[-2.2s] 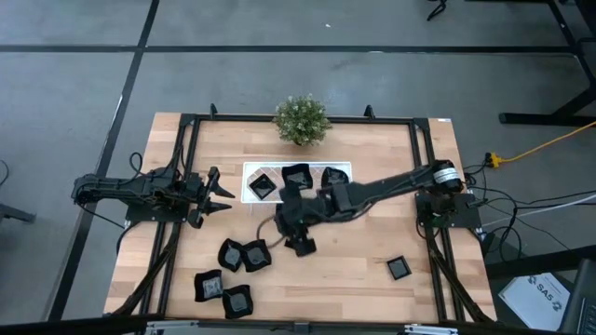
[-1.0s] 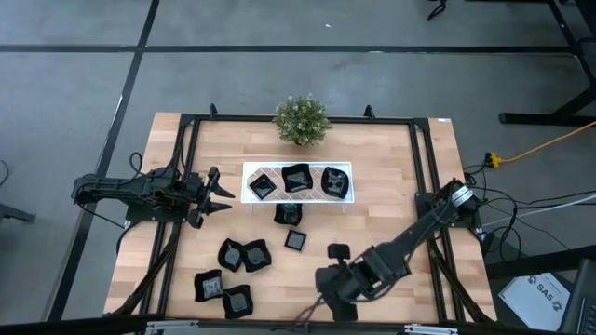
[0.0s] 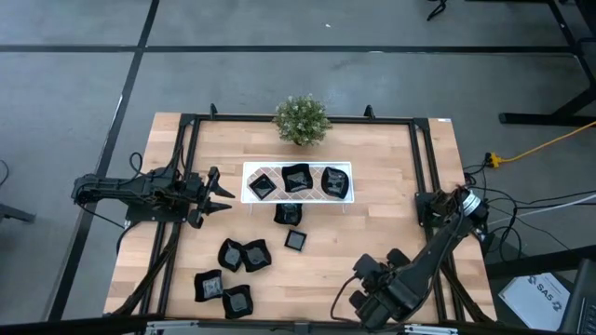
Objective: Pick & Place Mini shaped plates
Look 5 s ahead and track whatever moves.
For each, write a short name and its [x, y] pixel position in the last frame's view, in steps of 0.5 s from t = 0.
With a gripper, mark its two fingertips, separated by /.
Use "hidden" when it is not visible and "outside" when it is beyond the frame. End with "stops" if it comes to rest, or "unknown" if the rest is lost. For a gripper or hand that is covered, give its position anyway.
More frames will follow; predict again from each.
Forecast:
black square mini plate: hidden hidden hidden hidden hidden hidden hidden hidden [317, 254] [303, 249] [286, 242]
robot's right gripper: [368, 279]/[371, 275] [388, 280]/[391, 277] [388, 276]/[391, 273] [388, 273]/[392, 271] [390, 272]/[391, 272] [380, 270]/[380, 269] [352, 262]/[352, 262] [334, 261]/[334, 260] [316, 258]/[316, 258] [303, 252]/[303, 252] [289, 247]/[289, 247]

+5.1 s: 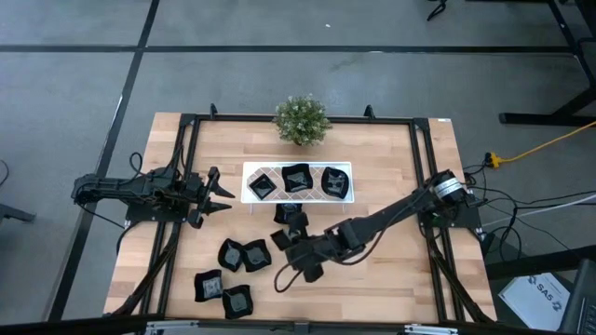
black square mini plate: [283, 241] [265, 224] [260, 189] [262, 183] [264, 178] stops
robot's right gripper: [285, 245]/[285, 245] [268, 229]/[268, 228] [263, 196]/[263, 196] [266, 192]/[265, 191] [269, 185]/[268, 181] [267, 191]/[265, 186] [266, 188]/[266, 188] [263, 186]/[263, 186] [264, 190]/[263, 187] [268, 187]/[267, 182] [268, 185]/[267, 180]

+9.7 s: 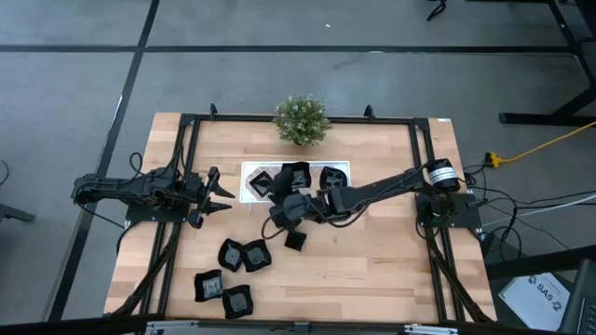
black wavy mini plate: [288, 213] [288, 213] [288, 213] [288, 213] [288, 213] [286, 212] [286, 211] [286, 211] [286, 214] [283, 225] [282, 234]
robot's right gripper: [269, 194]/[267, 187] [270, 226]/[268, 220] [282, 247]/[281, 240] [294, 246]/[294, 239] [297, 233]/[297, 226] [295, 229]/[295, 222] [294, 225]/[294, 219] [296, 223]/[296, 218] [293, 222]/[293, 222] [289, 232]/[289, 232] [291, 248]/[291, 248]

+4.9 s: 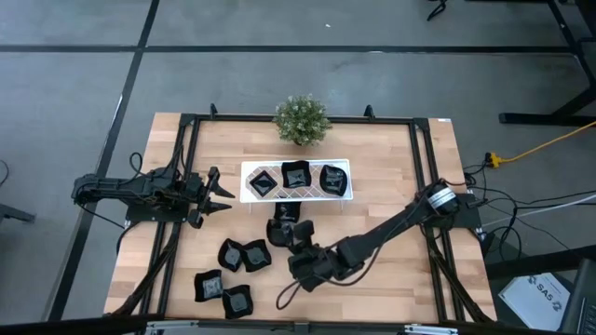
black wavy mini plate: [280, 233] [294, 226] [311, 209] [325, 187] [333, 175] [332, 179] stops
robot's right gripper: [289, 246]/[289, 246] [300, 253]/[300, 253] [320, 226]/[320, 226] [329, 199]/[329, 199] [331, 188]/[331, 188] [328, 189]/[329, 188] [327, 193]/[331, 187] [332, 196]/[334, 189] [333, 193]/[333, 193] stops

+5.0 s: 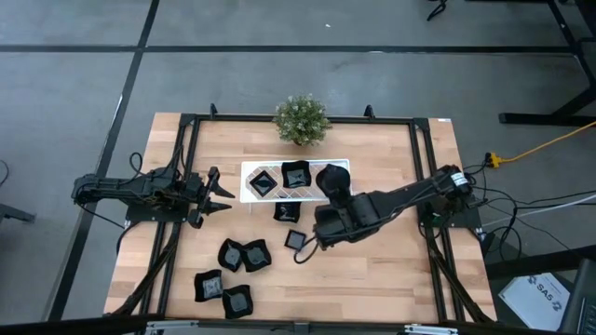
black wavy mini plate: [331, 180] [333, 181] [344, 175] [340, 178] stops
robot's right gripper: [333, 194]/[333, 194] [338, 197]/[338, 197] [352, 190]/[352, 190] [348, 195]/[348, 195] [348, 193]/[347, 191] [345, 200]/[340, 195] [330, 230]/[328, 221] [315, 252]/[313, 244] [313, 251]/[311, 243] [304, 254]/[302, 246] [304, 254]/[301, 247]

